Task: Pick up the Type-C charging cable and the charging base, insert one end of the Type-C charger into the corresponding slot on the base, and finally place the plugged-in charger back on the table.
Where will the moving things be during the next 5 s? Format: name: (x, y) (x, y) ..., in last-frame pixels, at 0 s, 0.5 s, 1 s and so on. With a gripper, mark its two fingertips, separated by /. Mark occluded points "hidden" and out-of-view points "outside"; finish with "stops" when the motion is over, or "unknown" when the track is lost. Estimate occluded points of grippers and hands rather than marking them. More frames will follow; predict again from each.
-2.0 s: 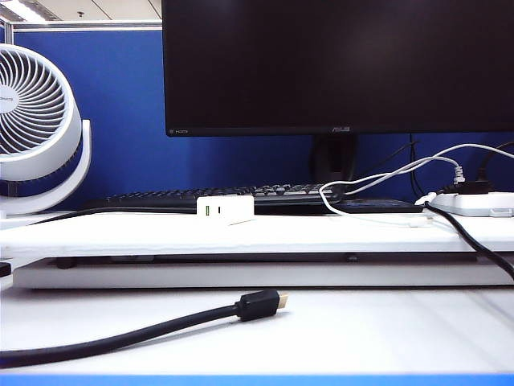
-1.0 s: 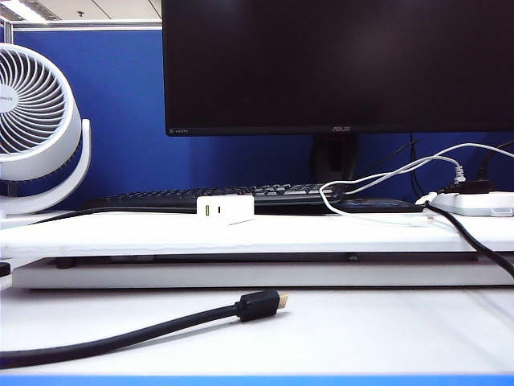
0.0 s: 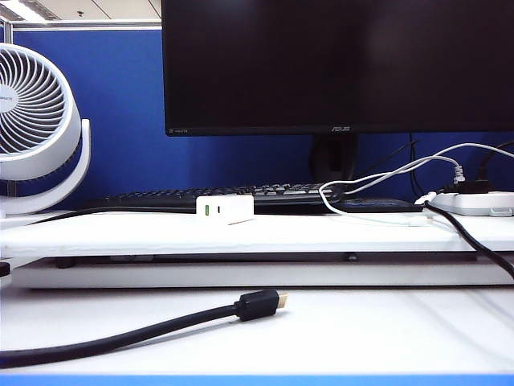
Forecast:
white charger block: (225, 209) (225, 209) (225, 209) (225, 209) (225, 209) (225, 209) (247, 209) (257, 209) (257, 209) (257, 209) (240, 210)
robot's left gripper: outside (134, 80)/(136, 79) (171, 158)/(191, 142) (202, 175)/(222, 161) (212, 201)/(234, 188) (184, 202)/(200, 197) (239, 218)/(253, 212) (233, 146)/(249, 146) (256, 150)/(255, 166) (266, 196)/(259, 215) (265, 213)/(260, 227)
robot's right gripper: outside (320, 70)/(322, 72) (275, 113)/(304, 131) (272, 133)/(301, 150) (288, 155)/(317, 168) (292, 155)/(319, 167) (292, 155)/(320, 167) (295, 159)/(323, 171) (302, 104)/(335, 122) (319, 17)/(352, 41) (322, 1)/(355, 26)

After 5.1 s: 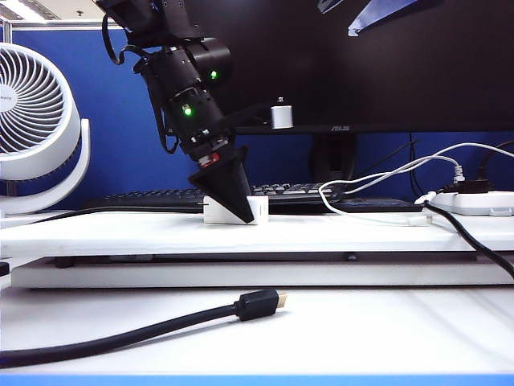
white charger block: (235, 210) (235, 210) (232, 211) (232, 211) (253, 181) (262, 88) (259, 0) hidden hidden hidden hidden
robot's left gripper: (264, 213)/(260, 226) (257, 193)/(255, 206) (245, 204)/(235, 218) (246, 217)/(237, 232) (263, 217)/(260, 223) (300, 74)/(301, 65) outside outside outside stops
robot's right gripper: (322, 1)/(355, 26) (322, 1)/(355, 26) outside/(357, 20) outside/(357, 19) outside/(358, 21) outside (403, 23)/(432, 26) (404, 199)/(409, 185) (386, 232)/(393, 214) (400, 235)/(403, 226) (344, 196)/(346, 197)

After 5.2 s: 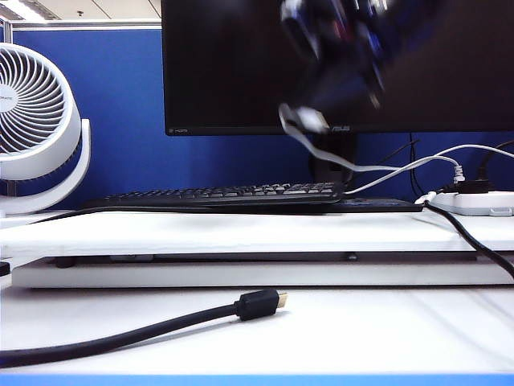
white Type-C cable: (377, 167) (375, 112) (374, 130) (368, 175) (384, 190) (385, 190) (385, 190) (385, 190) (385, 190) (382, 188) (371, 188)
robot's right gripper: (291, 115)/(293, 118) outside outside (310, 112)/(313, 114) (297, 202)/(313, 209) (309, 207)/(327, 212) (315, 213)/(331, 214) (316, 218)/(331, 218) (316, 225)/(331, 224) (319, 230)/(322, 229) (268, 215)/(271, 217)

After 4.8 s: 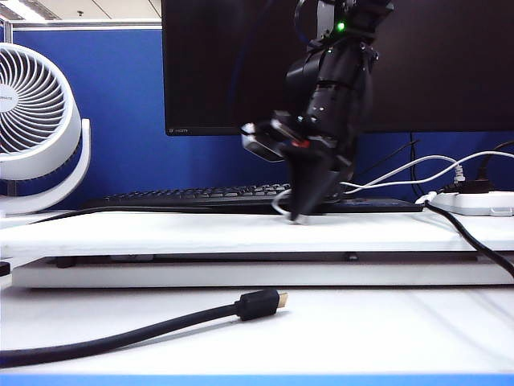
white Type-C cable: (376, 186) (361, 191) (372, 100) (442, 54) (448, 60) (417, 94) (425, 91) (427, 89) (429, 89) (427, 90) (423, 95)
robot's right gripper: (293, 228)/(295, 229) (232, 140)/(235, 144) outside outside outside stops

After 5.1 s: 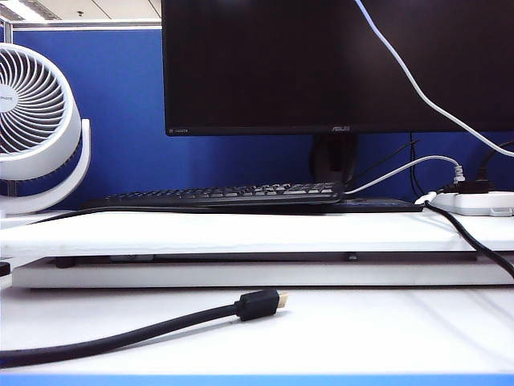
white Type-C cable: (422, 96) (420, 96) (415, 101) (412, 104) (413, 105) (416, 104) (418, 103) (420, 103) (416, 107) (413, 110) (410, 113)

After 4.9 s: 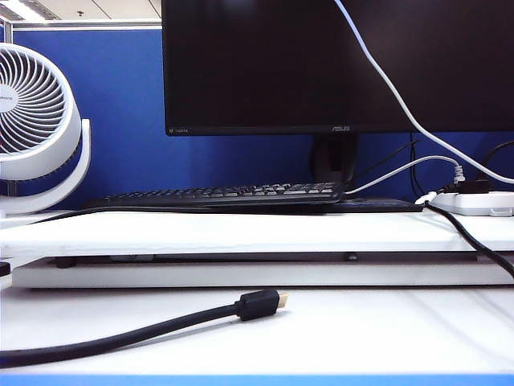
white charger block: hidden hidden hidden hidden hidden hidden (252, 107) (273, 211) stops
white Type-C cable: (409, 114) (414, 111) (417, 109) (415, 108) (438, 77) (336, 162) (305, 216) (298, 217) stops
robot's left gripper: outside outside outside outside outside outside (248, 112)/(270, 96) (254, 184)/(298, 169) (255, 27)/(256, 26) outside outside

